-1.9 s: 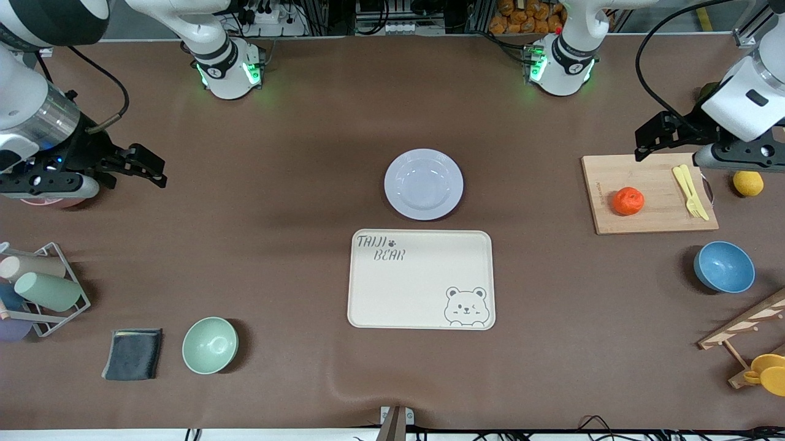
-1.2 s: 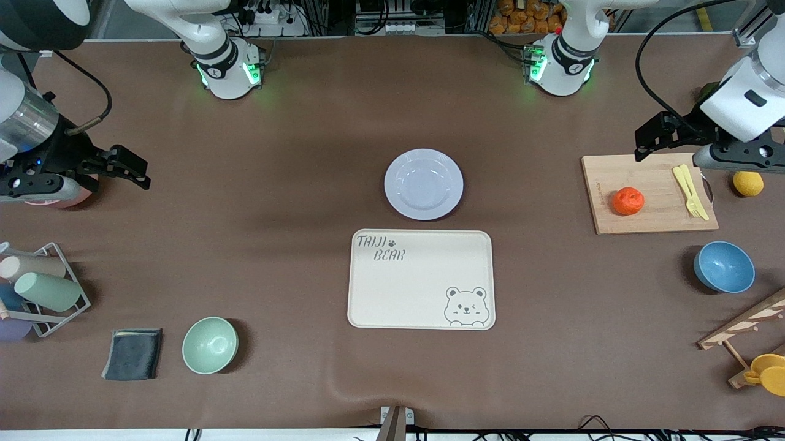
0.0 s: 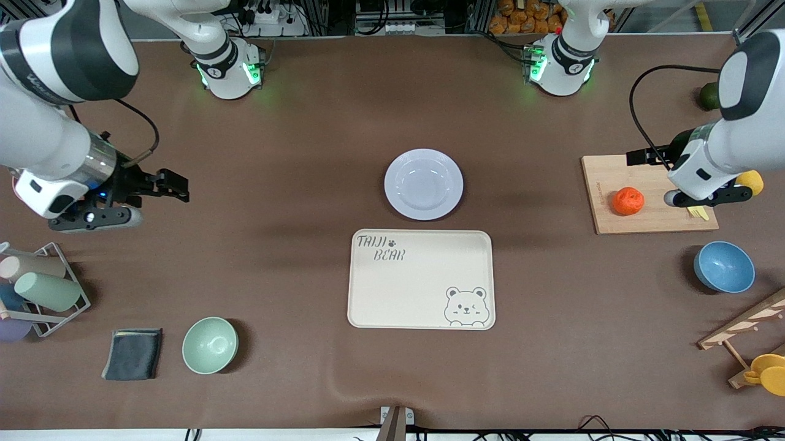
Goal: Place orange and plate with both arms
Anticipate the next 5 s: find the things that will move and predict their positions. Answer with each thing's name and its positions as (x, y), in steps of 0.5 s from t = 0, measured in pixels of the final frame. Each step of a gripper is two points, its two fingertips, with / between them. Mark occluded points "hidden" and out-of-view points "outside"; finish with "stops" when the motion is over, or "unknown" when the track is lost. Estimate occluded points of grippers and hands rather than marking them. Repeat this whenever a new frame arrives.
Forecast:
orange fruit: (628, 201) (628, 201) (628, 201) (628, 201) (628, 201) (628, 201) (625, 203) (638, 202) (656, 202) (590, 198) (547, 195)
robot's left gripper: (631, 160)/(674, 155) (635, 181)/(674, 175) (620, 189)/(656, 185) (627, 197)/(661, 190) (622, 201)/(654, 194) (615, 203)/(645, 197) (609, 208)/(634, 204) (623, 207)/(648, 204) (637, 208)/(664, 204) (585, 211)/(611, 205) (506, 193)/(531, 185)
robot's right gripper: (143, 203)/(186, 198) (176, 209)/(214, 205) (193, 216)/(229, 212) (213, 223)/(245, 221) (237, 229)/(264, 230) (264, 229)/(285, 234) (286, 226)/(301, 231) (299, 222)/(309, 225) (314, 213)/(323, 212) (321, 212)/(329, 211) (326, 212)/(336, 210)

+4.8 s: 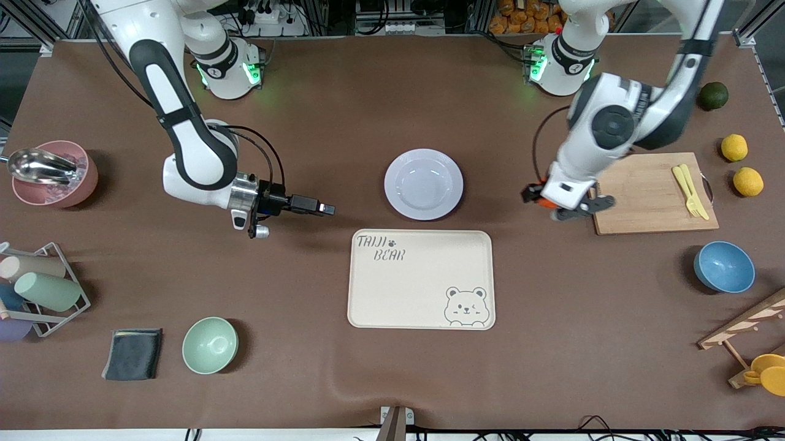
orange fruit: (547, 195) hidden hidden hidden hidden hidden hidden hidden (415, 185) stops
robot's left gripper: (535, 201)/(560, 194) (469, 181)/(494, 174) (429, 169)/(453, 162) (409, 188)/(431, 180) (405, 191)/(427, 183) (406, 191)/(427, 183) (401, 191)/(430, 181) (402, 202)/(432, 191) (432, 224)/(463, 209) (486, 238)/(519, 222) (528, 239)/(564, 222)
robot's right gripper: (324, 212)/(334, 211) (327, 212)/(337, 210) (329, 212)/(339, 210) (331, 212)/(342, 209) (341, 209)/(352, 206) (342, 209)/(353, 206) (344, 209)/(355, 205) (356, 205)/(368, 200) (367, 200)/(376, 195) (378, 192)/(384, 188) (384, 186)/(390, 183)

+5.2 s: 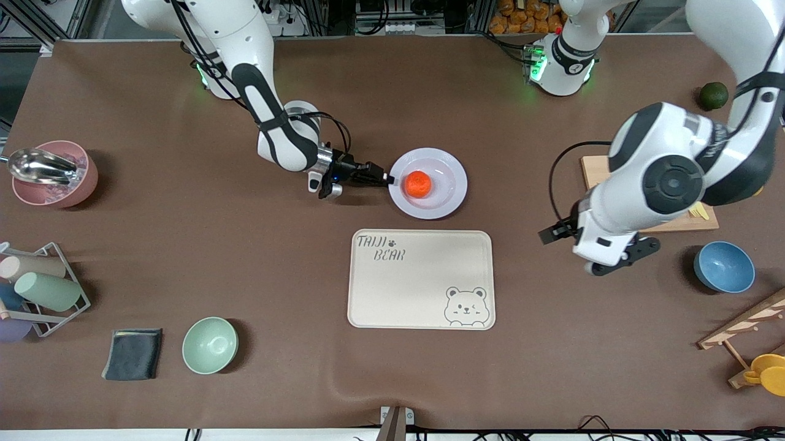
orange fruit: (417, 184) (427, 195) (438, 206) (447, 218) (438, 267) (436, 277) (435, 283) stops
white round plate: (428, 183) (433, 190) (437, 197) (441, 206) (433, 254) (431, 266) (429, 273) stops
robot's left gripper: (550, 235)/(587, 218) (592, 217)/(631, 201) (598, 190)/(638, 173) (606, 176)/(649, 163) (632, 163)/(680, 159) (633, 154)/(684, 152) (634, 149)/(686, 149) (638, 143)/(691, 144) (642, 144)/(694, 145) (646, 145)/(699, 145) (634, 143)/(686, 144)
robot's right gripper: (389, 182)/(394, 180) (393, 179)/(396, 178) (401, 179)/(401, 179) (406, 191)/(407, 191) (400, 236)/(400, 236) (400, 255)/(400, 255) (381, 258)/(390, 259) (370, 259)/(381, 263) (328, 263)/(339, 268) (250, 258)/(266, 261) (190, 252)/(208, 249)

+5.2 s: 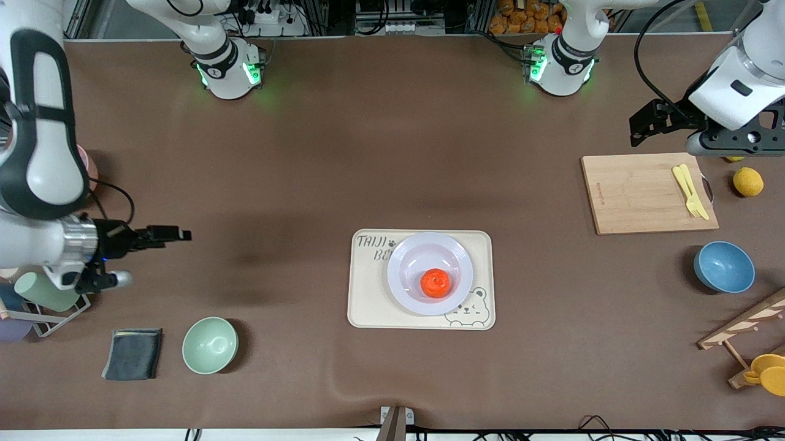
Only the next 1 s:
robot's right gripper: (166, 243)/(190, 236) (97, 201)/(134, 191) (66, 175)/(110, 166)

